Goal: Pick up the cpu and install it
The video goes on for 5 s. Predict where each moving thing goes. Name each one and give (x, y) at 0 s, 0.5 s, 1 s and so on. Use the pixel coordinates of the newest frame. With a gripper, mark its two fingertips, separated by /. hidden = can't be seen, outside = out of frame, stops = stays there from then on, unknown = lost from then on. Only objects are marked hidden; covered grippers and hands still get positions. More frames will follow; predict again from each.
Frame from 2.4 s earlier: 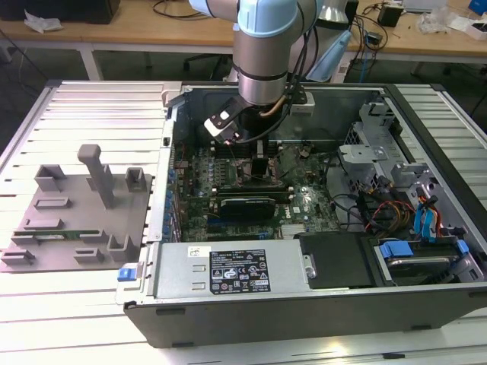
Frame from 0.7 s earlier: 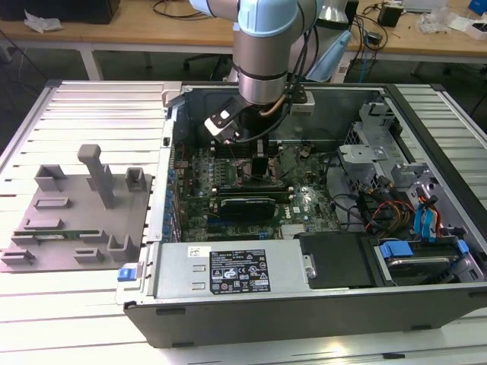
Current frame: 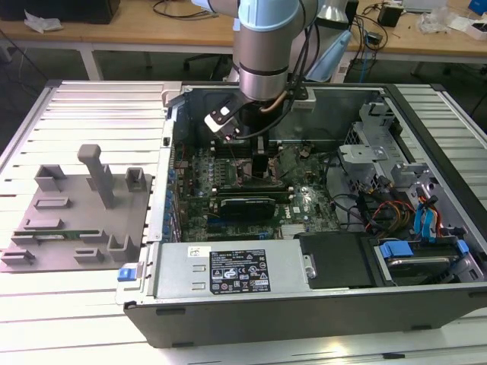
gripper: (257, 178)/(256, 161) (257, 176)/(256, 159) (257, 176)/(256, 159) (257, 173)/(256, 163) (256, 168)/(256, 168) stops

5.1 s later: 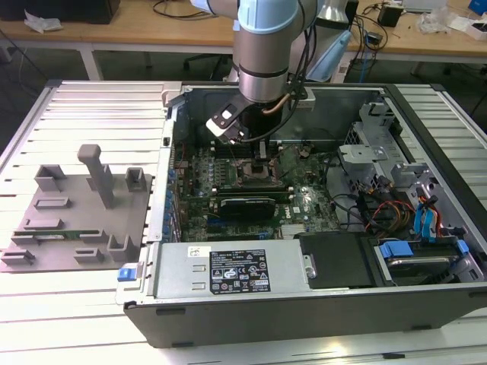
gripper: (256, 172)/(256, 171) (256, 173)/(256, 172) (256, 173)/(256, 173) (257, 170)/(256, 170) (258, 162)/(258, 161) (259, 155)/(259, 154) (259, 151)/(259, 151) (259, 151)/(259, 151) (259, 150)/(259, 150) (259, 148)/(259, 148) (260, 145)/(260, 145)

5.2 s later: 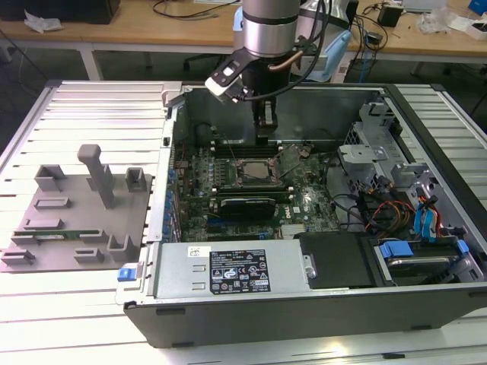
metal CPU socket cover: (287, 161) (287, 161) (287, 161) (287, 161) (287, 161) (287, 161) (287, 161) (285, 161) (282, 160) (278, 159) (275, 158)
gripper: (261, 145)/(261, 145) (271, 145)/(271, 145) (286, 145)/(286, 145) (300, 145)/(300, 145) (310, 145)/(310, 144) (309, 146)/(309, 145) (308, 150)/(308, 150) (307, 155)/(307, 155) (300, 156)/(300, 156) (294, 156)/(294, 156) (287, 156)/(287, 156)

